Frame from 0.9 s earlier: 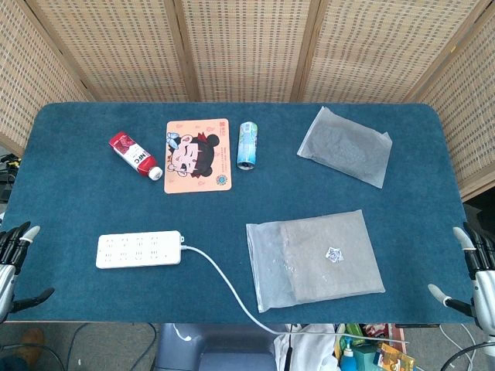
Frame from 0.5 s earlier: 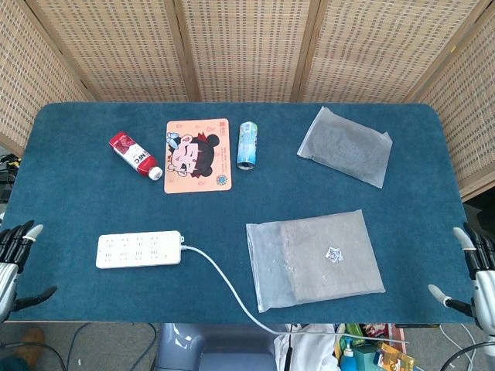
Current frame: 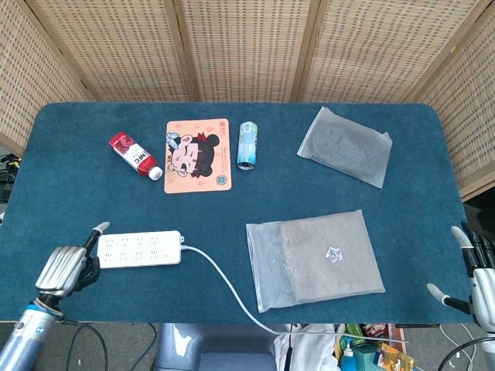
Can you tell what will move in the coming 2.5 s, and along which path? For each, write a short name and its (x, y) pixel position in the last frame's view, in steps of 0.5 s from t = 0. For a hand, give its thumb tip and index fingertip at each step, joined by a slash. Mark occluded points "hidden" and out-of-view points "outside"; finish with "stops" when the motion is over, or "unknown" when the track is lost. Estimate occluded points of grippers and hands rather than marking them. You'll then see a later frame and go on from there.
left hand: (96, 259)/(108, 223) (128, 258)/(146, 237) (147, 259)/(163, 247) (148, 255)/(163, 244) (143, 250)/(159, 236) (140, 247)/(157, 232)

